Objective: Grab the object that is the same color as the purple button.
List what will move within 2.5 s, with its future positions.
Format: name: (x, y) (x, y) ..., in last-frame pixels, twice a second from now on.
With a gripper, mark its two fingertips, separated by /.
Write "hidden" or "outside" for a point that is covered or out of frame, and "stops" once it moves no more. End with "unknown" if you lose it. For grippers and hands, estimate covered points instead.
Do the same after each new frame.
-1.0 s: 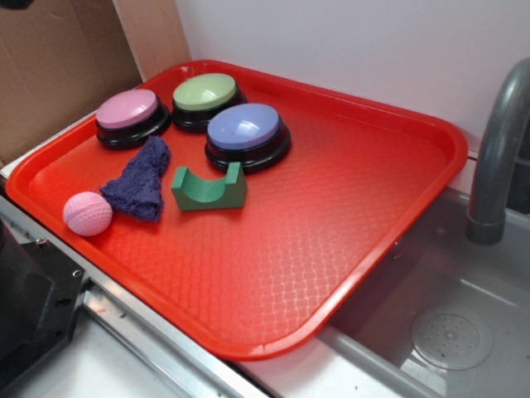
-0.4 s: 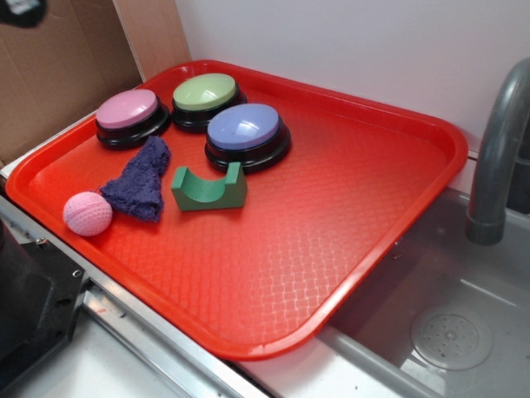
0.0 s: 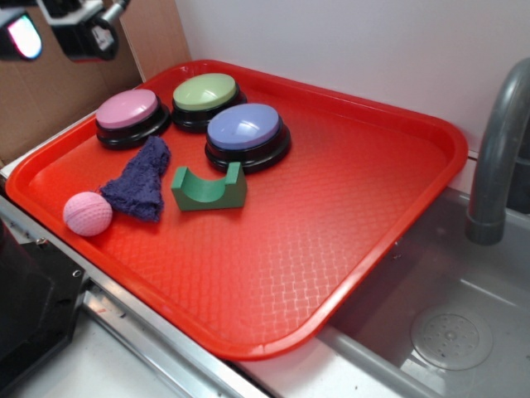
dark purple cloth: (138, 182) (138, 182) (138, 182) (138, 183) (143, 184) (138, 193)
robot's right gripper: (35, 66)/(97, 63) (72, 122)/(134, 112) (100, 170)/(157, 156) (112, 178)/(165, 163) (144, 177)/(176, 169) (144, 178)/(173, 171)

